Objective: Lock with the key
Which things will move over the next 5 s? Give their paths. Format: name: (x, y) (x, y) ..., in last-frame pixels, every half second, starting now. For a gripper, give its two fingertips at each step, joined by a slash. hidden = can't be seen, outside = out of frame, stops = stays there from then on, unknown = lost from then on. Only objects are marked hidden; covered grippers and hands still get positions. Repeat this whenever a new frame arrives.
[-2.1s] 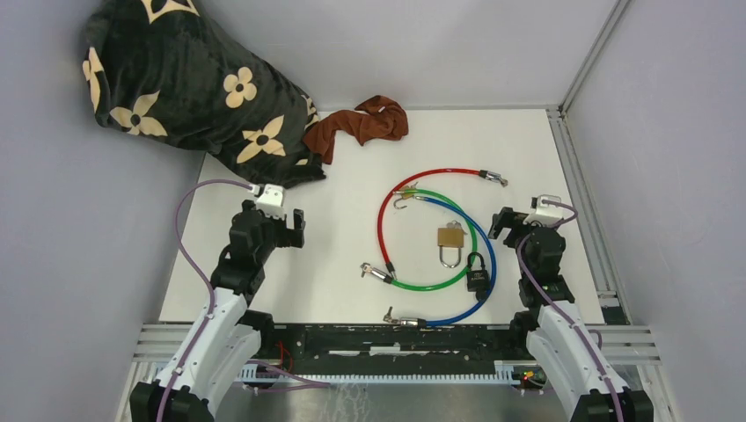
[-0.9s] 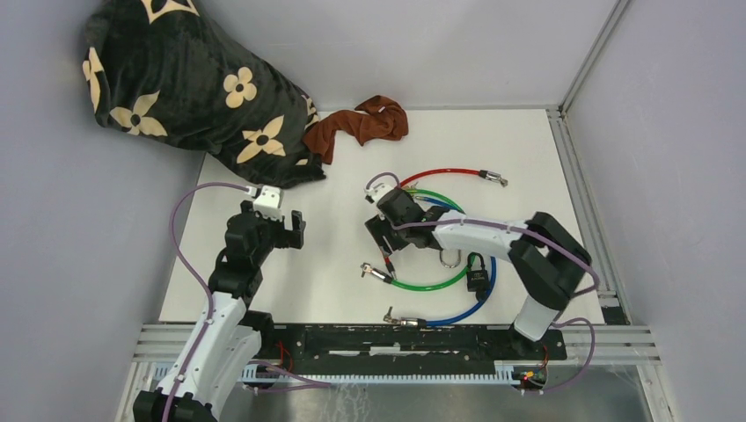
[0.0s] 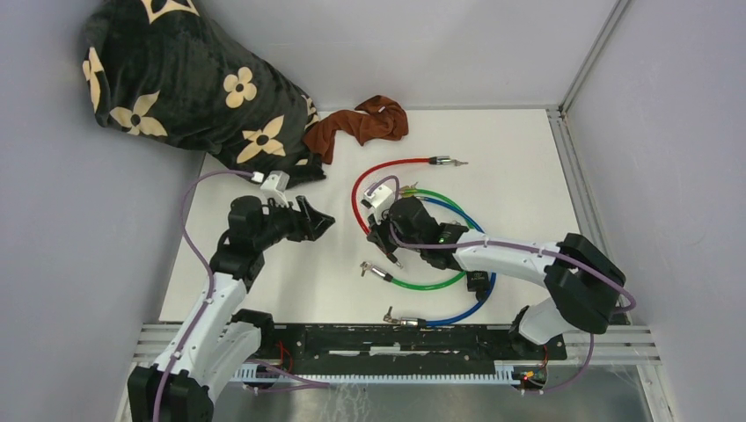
red cable lock: (390, 190) (343, 200) (337, 198) (346, 214) (355, 236) (355, 238) (355, 239) (357, 234) (360, 222) (356, 214) (351, 208)
robot's left gripper: (314, 217)/(333, 219) (330, 231)/(342, 226) (333, 231)/(334, 231) (317, 223)/(317, 225) (315, 235)/(315, 237) (316, 239)/(317, 242) (319, 240)/(320, 242) (324, 239)/(324, 241) (329, 235)/(333, 245) (325, 230)/(332, 243) (327, 230)/(329, 233)
robot's right gripper: (371, 234)/(371, 234) (349, 252)/(349, 252) (351, 262)/(365, 228) (396, 224)/(414, 187) (394, 244)/(403, 207) (387, 252)/(391, 221) (389, 257)/(391, 233) (394, 246)/(395, 243) (393, 227)/(395, 224) (400, 219)/(401, 215) (399, 216)/(400, 213)

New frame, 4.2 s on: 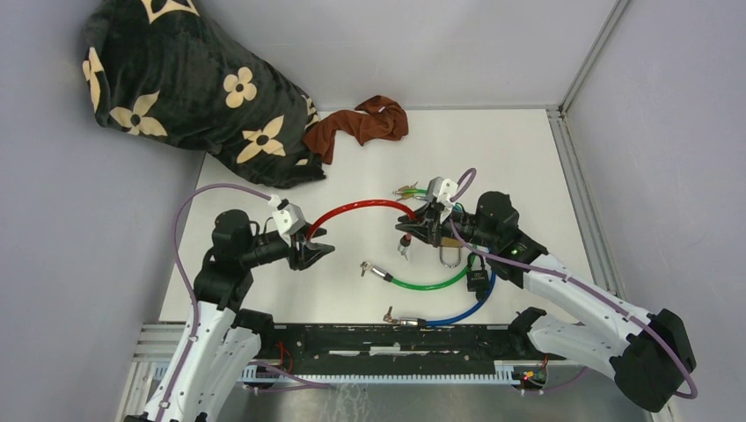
red cable lock: (359, 217) (354, 211) (348, 205) (343, 204) (338, 209) (337, 208) (339, 206) (353, 201) (368, 197) (366, 196) (343, 204)
robot's left gripper: (327, 232)/(334, 247) (326, 235)/(327, 237) (328, 219)/(329, 221) (324, 205)/(324, 207) (318, 208)/(318, 210) (316, 211)/(316, 214) (318, 210)/(319, 212) (309, 201)/(320, 204) (293, 201)/(317, 205) (317, 196)/(330, 200) (346, 202)/(357, 202)
robot's right gripper: (397, 223)/(398, 220) (402, 216)/(403, 213) (386, 221)/(386, 218) (375, 225)/(374, 221) (374, 241)/(372, 236) (366, 228)/(365, 223) (368, 224)/(368, 219) (376, 225)/(377, 221) (387, 224)/(388, 221) (381, 224)/(383, 221) (354, 236)/(356, 234)

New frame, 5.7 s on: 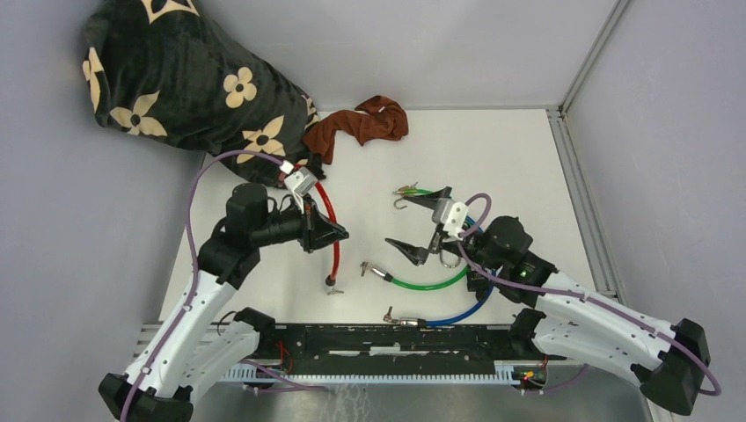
red cable lock: (328, 226) (325, 210) (328, 228) (334, 226) (338, 225) (339, 220) (359, 210) (360, 201) (360, 192) (333, 193) (302, 206)
robot's left gripper: (347, 231)/(347, 232) (326, 250)/(326, 251) (314, 264)/(314, 265) (314, 268)/(314, 269) (314, 272)/(314, 273) (321, 264)/(321, 267) (324, 235)/(334, 254) (331, 235)/(339, 249) (334, 238)/(336, 241) (319, 214)/(320, 213) (312, 220)/(312, 217)
robot's right gripper: (386, 238)/(403, 198) (382, 227)/(392, 186) (371, 238)/(369, 198) (371, 218)/(375, 177) (363, 202)/(365, 174) (364, 187)/(364, 183) (394, 190)/(396, 186) (401, 177)/(403, 173) (399, 168)/(401, 164) (339, 192)/(340, 187) (308, 203)/(309, 199)

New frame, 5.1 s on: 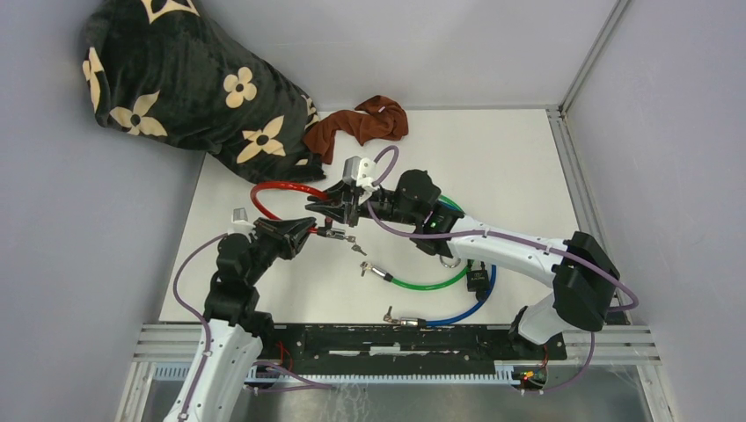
red cable lock: (297, 207) (296, 208) (294, 210) (295, 211) (299, 218) (295, 213) (293, 206) (296, 199) (288, 181) (313, 191) (332, 231)
robot's left gripper: (313, 220)/(312, 218) (312, 220)/(312, 218) (311, 220)/(311, 218) (312, 221)/(311, 218) (316, 225)/(315, 222) (316, 224)/(315, 221) (312, 222)/(311, 219) (295, 212)/(295, 210) (293, 212)/(296, 213) (277, 230)/(280, 234) (285, 242)/(287, 246)
robot's right gripper: (307, 203)/(308, 199) (304, 203)/(305, 199) (305, 209)/(306, 204) (306, 207)/(306, 202) (312, 220)/(312, 215) (315, 222)/(316, 212) (320, 231)/(322, 207) (328, 230)/(330, 206) (363, 222)/(369, 194) (368, 225)/(377, 185) (376, 242)/(381, 215)

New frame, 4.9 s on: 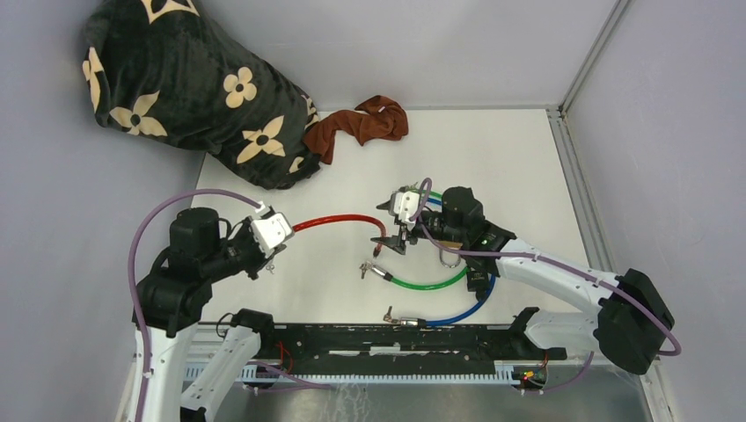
red cable lock: (330, 230) (339, 230) (344, 219) (351, 208) (359, 197) (355, 189) (332, 191) (335, 223) (347, 202) (348, 194) (344, 206)
robot's left gripper: (284, 240)/(286, 244) (294, 243)/(296, 246) (302, 240)/(304, 243) (311, 234)/(314, 236) (325, 235)/(327, 239) (326, 237)/(327, 239) (322, 213)/(323, 214) (323, 255)/(323, 258) (308, 231)/(318, 243) (305, 219)/(314, 226) (316, 220)/(316, 220)
robot's right gripper: (372, 238)/(377, 207) (376, 237)/(380, 222) (385, 235)/(386, 232) (394, 206)/(396, 203) (399, 188)/(400, 183) (394, 178)/(395, 173) (356, 191)/(357, 186) (346, 205)/(347, 199) (385, 188)/(388, 183) (383, 194)/(385, 190) (377, 197)/(380, 193)

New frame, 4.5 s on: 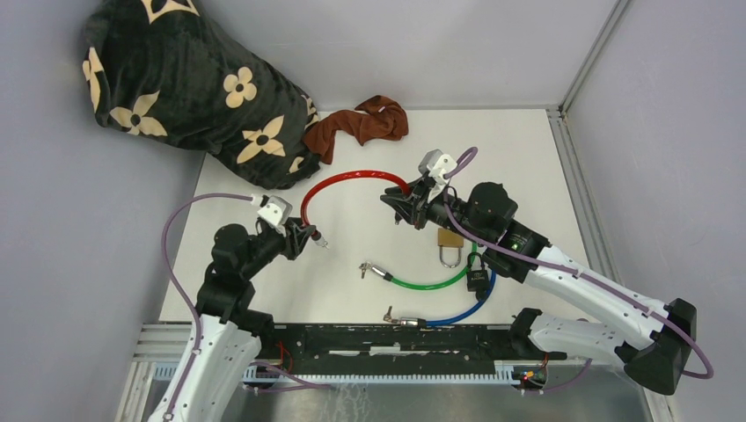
red cable lock: (349, 194) (344, 207) (340, 221) (337, 225) (326, 212) (331, 218) (343, 241) (344, 249) (347, 253) (359, 238) (347, 231)
robot's left gripper: (306, 220)/(314, 225) (317, 220)/(317, 220) (317, 233)/(317, 233) (320, 251)/(320, 251) (310, 224)/(312, 226) (288, 211)/(291, 213) (292, 225)/(293, 228) (299, 227)/(299, 229) (299, 220)/(303, 239) (299, 213)/(309, 221) (325, 214)/(333, 212)
robot's right gripper: (383, 194)/(385, 190) (376, 197)/(379, 193) (353, 201)/(354, 195) (353, 205)/(353, 198) (355, 207)/(356, 202) (388, 218)/(398, 194) (385, 259)/(385, 229) (342, 269)/(339, 250) (339, 267)/(339, 264) (350, 242)/(352, 240) (333, 245)/(335, 242)

